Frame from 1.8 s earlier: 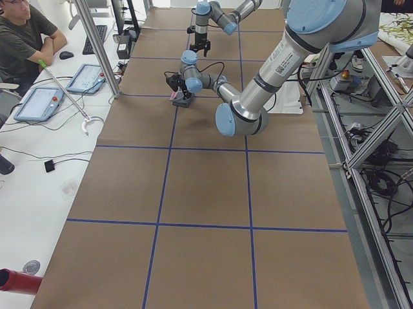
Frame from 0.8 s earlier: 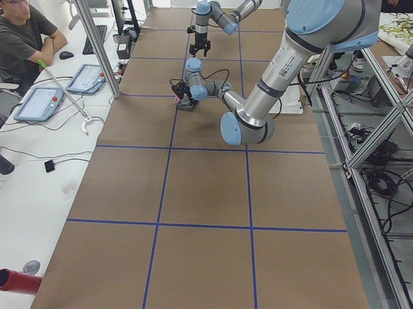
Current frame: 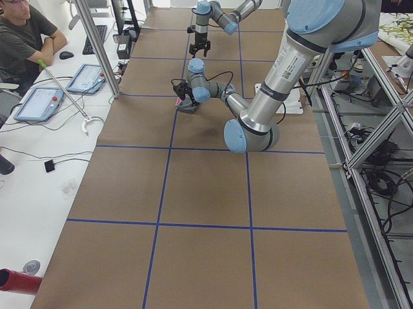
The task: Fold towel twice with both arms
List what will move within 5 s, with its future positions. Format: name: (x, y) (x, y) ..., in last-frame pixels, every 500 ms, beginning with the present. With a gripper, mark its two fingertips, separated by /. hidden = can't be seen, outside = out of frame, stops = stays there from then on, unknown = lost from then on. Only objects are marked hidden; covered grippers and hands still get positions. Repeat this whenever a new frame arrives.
robot's left gripper: (193, 105)/(184, 95) (191, 109)/(183, 99) (191, 112)/(182, 102) (189, 108)/(180, 97) (184, 107)/(176, 97) (179, 103)/(173, 94) (176, 102)/(171, 92) (176, 102)/(171, 94) (179, 104)/(176, 100) (183, 106)/(180, 103) (184, 106)/(180, 104)
robot's right gripper: (194, 61)/(205, 58) (194, 61)/(205, 58) (194, 61)/(205, 58) (194, 62)/(204, 59) (194, 63)/(204, 60) (193, 62)/(204, 59) (188, 57)/(199, 54) stops

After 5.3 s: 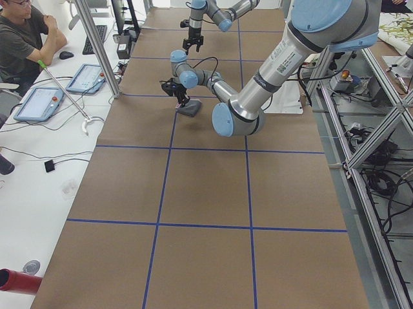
robot's left gripper: (183, 107)/(180, 104) (182, 107)/(180, 105) (181, 105)/(181, 105) (179, 104)/(179, 104) (176, 105)/(175, 104) (173, 106)/(165, 97) (169, 103)/(160, 93) (167, 117)/(163, 104) (170, 147)/(173, 132) (165, 178)/(171, 161) (159, 204)/(166, 183)
robot's right gripper: (187, 56)/(197, 53) (187, 56)/(197, 53) (187, 56)/(197, 53) (187, 56)/(197, 53) (188, 56)/(198, 53) (188, 57)/(198, 54) (187, 55)/(196, 52) (183, 45)/(191, 41) (184, 31)/(189, 26) (191, 20)/(193, 14) (200, 13)/(201, 8)

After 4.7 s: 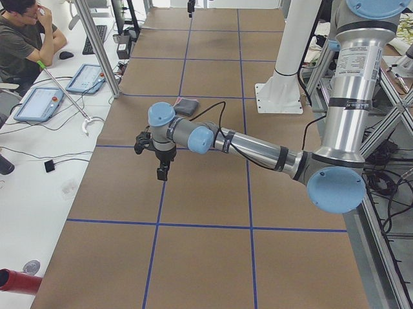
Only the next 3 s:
robot's left gripper: (162, 188)/(168, 169) (162, 221)/(169, 198) (170, 235)/(176, 211) (169, 233)/(175, 209) (171, 234)/(176, 210) (176, 237)/(179, 213) (180, 238)/(180, 213)
robot's right gripper: (195, 16)/(197, 11) (203, 12)/(204, 7) (206, 11)/(207, 7) stops

